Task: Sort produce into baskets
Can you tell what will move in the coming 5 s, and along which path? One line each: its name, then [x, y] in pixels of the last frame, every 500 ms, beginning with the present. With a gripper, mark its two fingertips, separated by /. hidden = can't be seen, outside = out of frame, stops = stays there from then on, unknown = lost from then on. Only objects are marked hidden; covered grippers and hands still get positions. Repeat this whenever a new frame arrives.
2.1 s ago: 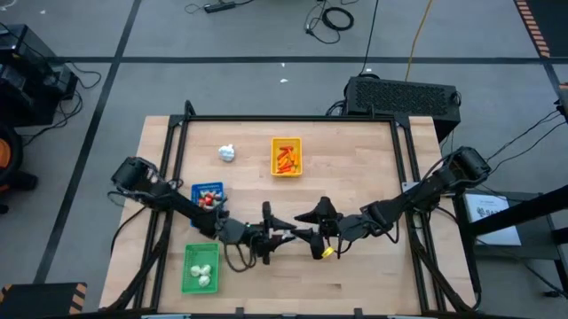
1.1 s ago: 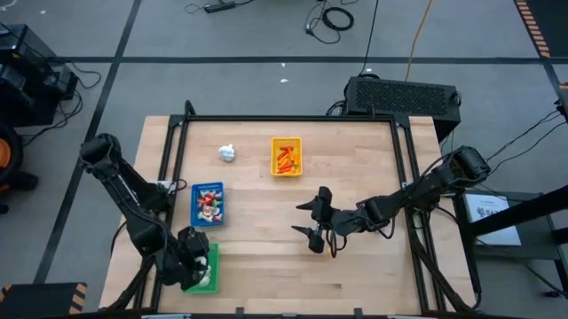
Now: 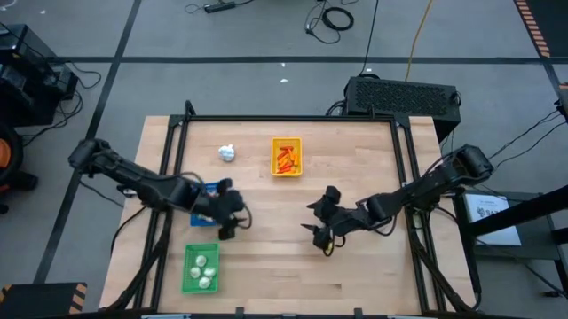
tan garlic bulb: hidden [377, 226] [377, 226] hidden hidden hidden [325, 243] [326, 243] [324, 243] [315, 246] [307, 250]
robot's left gripper: [245, 205]/[246, 220] [276, 188]/[273, 204] [278, 197]/[275, 212] [280, 196]/[277, 211] [280, 198]/[277, 213] [285, 215]/[279, 231] [314, 235]/[307, 250] [321, 238]/[314, 253] [320, 238]/[316, 247] [318, 241]/[317, 244] [310, 248]/[308, 250]
robot's right gripper: [301, 224]/[306, 207] [351, 218]/[361, 207] [371, 221]/[383, 211] [376, 231]/[387, 220] [374, 230]/[383, 221] [335, 242]/[339, 233] [322, 252]/[322, 243] [322, 252]/[322, 243] [322, 252]/[321, 242] [321, 252]/[321, 241] [324, 254]/[323, 235]

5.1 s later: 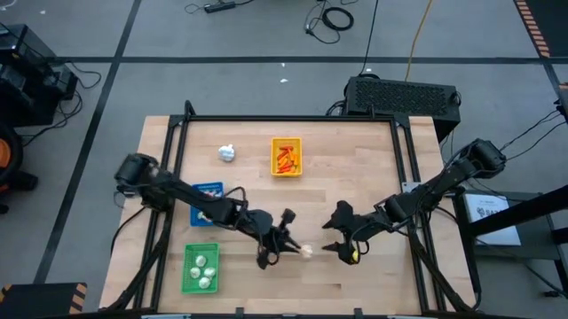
tan garlic bulb: [305, 251] [250, 258] [205, 263] stops
robot's left gripper: [301, 250]/[300, 252] [228, 255]/[227, 257] [206, 254]/[206, 257] [202, 252]/[202, 256] [207, 238]/[208, 250] [227, 181]/[228, 193] [223, 146]/[230, 152] [228, 130]/[235, 134] [223, 141]/[231, 144] [226, 146]/[234, 150] [225, 149]/[232, 153]
robot's right gripper: [323, 249]/[323, 230] [318, 243]/[317, 223] [317, 243]/[316, 223] [317, 243]/[316, 224] [317, 243]/[316, 223] [312, 243]/[314, 225] [311, 247]/[312, 228] [313, 251]/[313, 232] stops

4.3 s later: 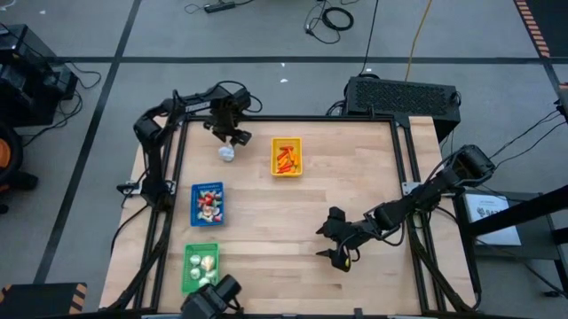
large white garlic bulb: [226, 153] [225, 153] [223, 154] [223, 154] [221, 152] [215, 175] [202, 225] hidden hidden hidden hidden
robot's left gripper: [225, 143]/[233, 147] [226, 149]/[234, 153] [226, 149]/[231, 152] [229, 150]/[232, 152] [229, 145]/[231, 147] [225, 166]/[228, 168] [212, 229]/[214, 232] [204, 258]/[206, 261] [209, 255]/[210, 258] [208, 249]/[212, 257] [210, 237]/[214, 247]

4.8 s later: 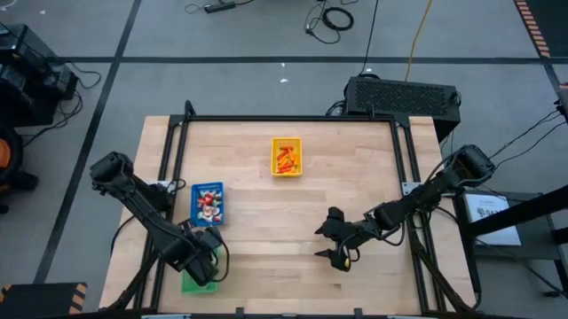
robot's left gripper: [203, 245]/[207, 255] [240, 231]/[242, 242] [284, 211]/[284, 222] [265, 155]/[266, 166] [231, 155]/[234, 165] [221, 161]/[223, 169] [219, 164]/[221, 172] [219, 164]/[221, 172] [216, 158]/[219, 166] stops
robot's right gripper: [315, 253]/[315, 234] [305, 248]/[306, 228] [294, 228]/[294, 205] [314, 173]/[315, 166] [332, 170]/[332, 170] [339, 180]/[339, 180] [342, 182]/[342, 182] [349, 182]/[349, 182] stops

